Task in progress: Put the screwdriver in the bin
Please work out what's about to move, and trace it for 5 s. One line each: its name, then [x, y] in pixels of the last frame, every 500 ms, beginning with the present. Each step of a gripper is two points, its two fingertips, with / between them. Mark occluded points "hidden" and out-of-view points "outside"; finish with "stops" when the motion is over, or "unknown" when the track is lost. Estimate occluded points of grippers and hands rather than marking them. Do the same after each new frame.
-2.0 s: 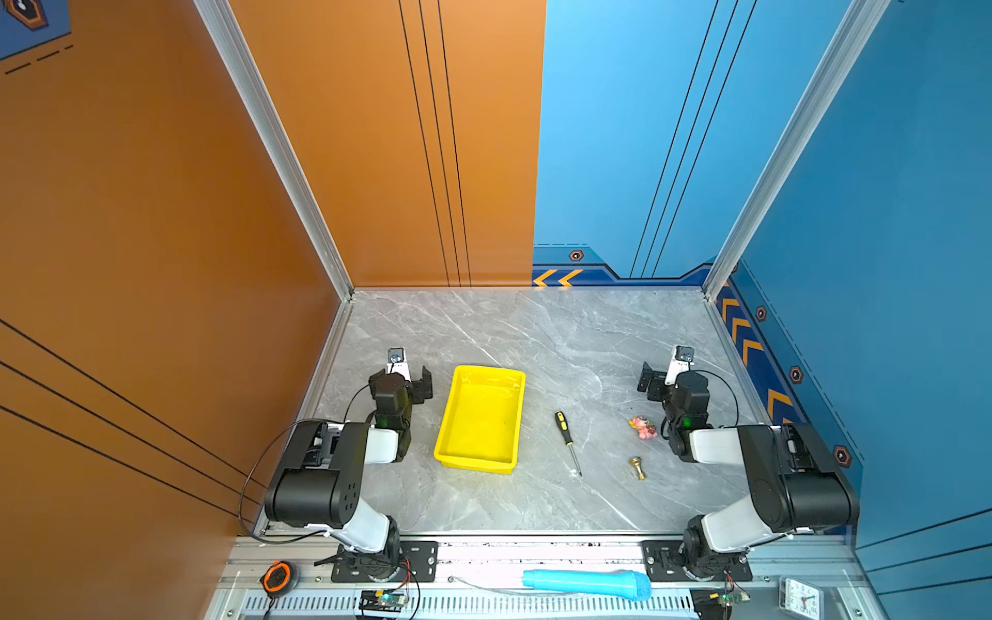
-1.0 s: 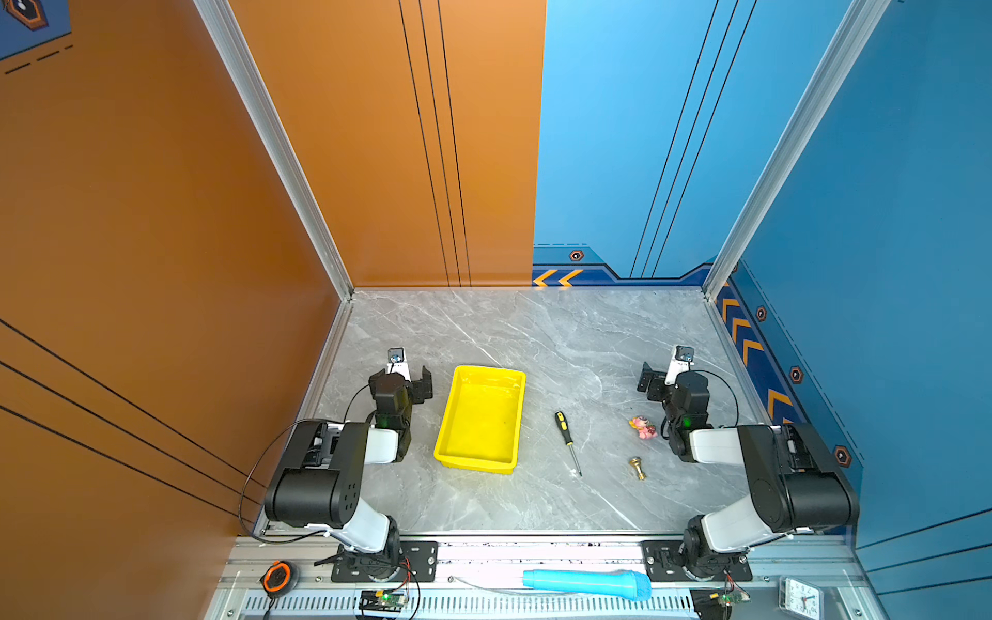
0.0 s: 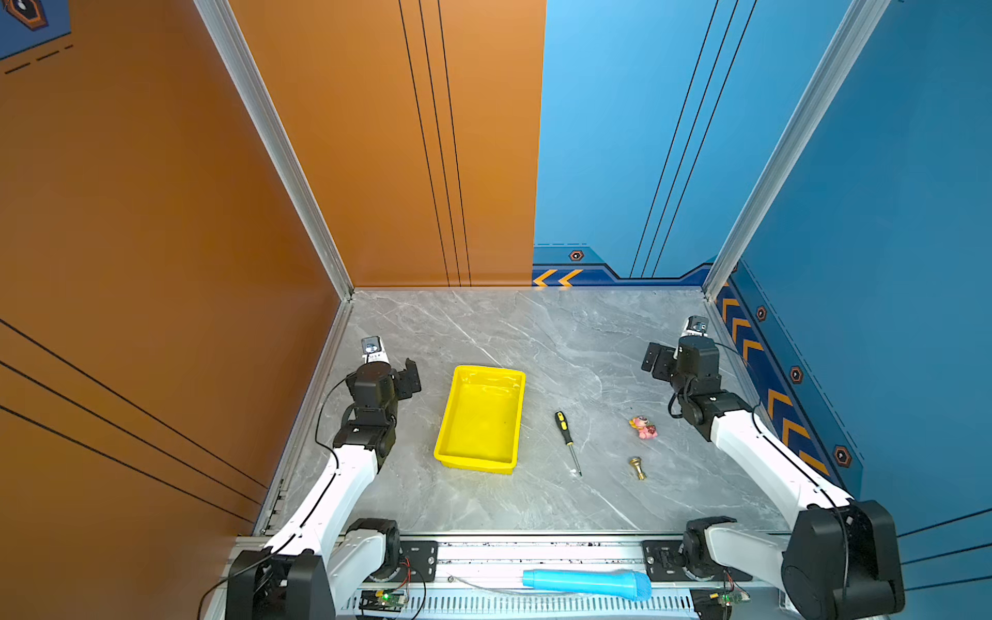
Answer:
black and yellow screwdriver: [567, 440] [567, 440] [567, 440] [567, 440] [567, 440] [567, 440] [568, 440] [569, 439] [570, 432] [563, 414] [538, 399]
robot's left gripper: [365, 367]/[406, 359] [390, 382]/[429, 375] [423, 392]/[461, 392] [433, 399]/[469, 399] [432, 405]/[468, 403] [436, 411]/[471, 410] [451, 414]/[485, 420] [451, 400]/[487, 408] [440, 387]/[477, 393] [434, 392]/[470, 395] [421, 396]/[458, 395]
robot's right gripper: [650, 347]/[690, 356] [617, 395]/[657, 401] [590, 419]/[630, 421] [565, 431]/[603, 427] [552, 431]/[581, 427] [551, 428]/[574, 425] [559, 422]/[567, 421] [558, 422]/[566, 421] [559, 407]/[566, 406] [555, 386]/[562, 386] [529, 373]/[537, 373]

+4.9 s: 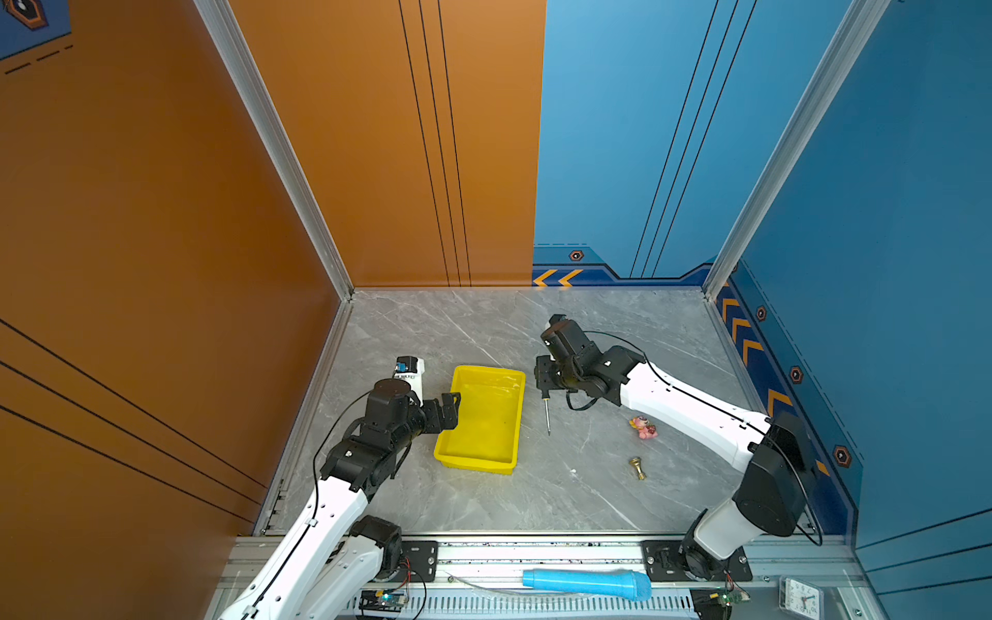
black and yellow screwdriver: [546, 398] [509, 401] [483, 403] [480, 408] [480, 420] stops
robot's left gripper: [422, 395]/[458, 394] [432, 397]/[467, 399] [424, 405]/[460, 407] [417, 408]/[453, 408] [415, 409]/[451, 408] [416, 409]/[452, 408] [415, 410]/[452, 410] [413, 410]/[450, 410] [407, 409]/[444, 406] [407, 405]/[444, 400] [398, 403]/[436, 396]
robot's right gripper: [536, 372]/[544, 372] [494, 374]/[501, 375] [478, 381]/[485, 382] [473, 389]/[480, 391] [476, 395]/[483, 396] [482, 401]/[489, 402] [483, 403]/[490, 405] [479, 404]/[494, 407] [474, 389]/[498, 391] [487, 362]/[524, 360] [589, 337]/[629, 341]

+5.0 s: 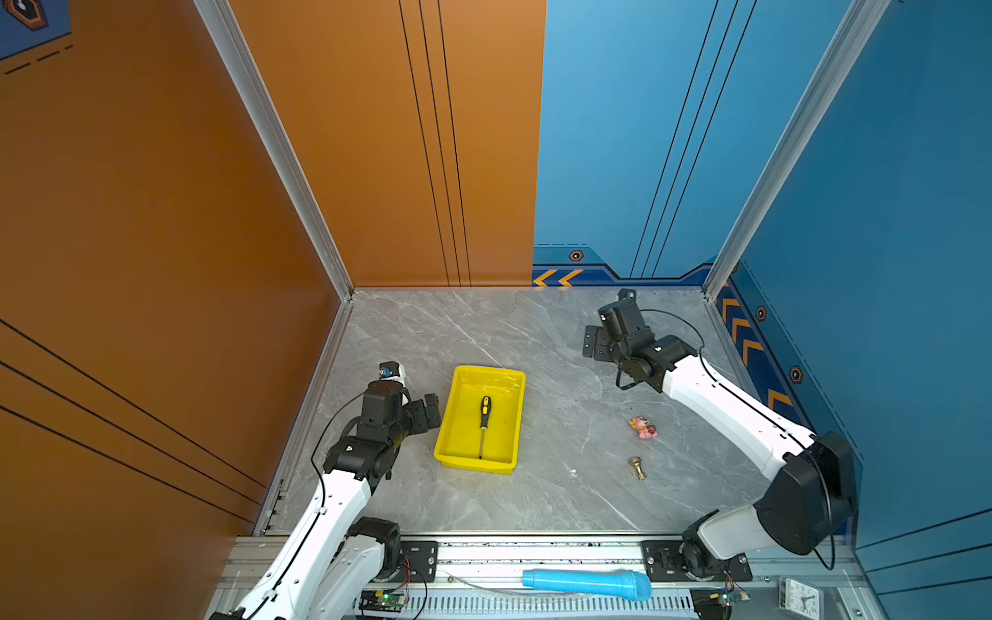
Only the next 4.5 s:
robot's left gripper: [398, 403]/[436, 396] [359, 406]/[400, 392] [352, 417]/[392, 405] [358, 407]/[398, 398] [364, 389]/[403, 383] [370, 376]/[408, 372] [375, 372]/[412, 368] [384, 369]/[420, 366] stops
robot's right gripper: [589, 337]/[629, 341] [637, 356]/[677, 363] [642, 365]/[681, 370] [655, 363]/[693, 371] stops

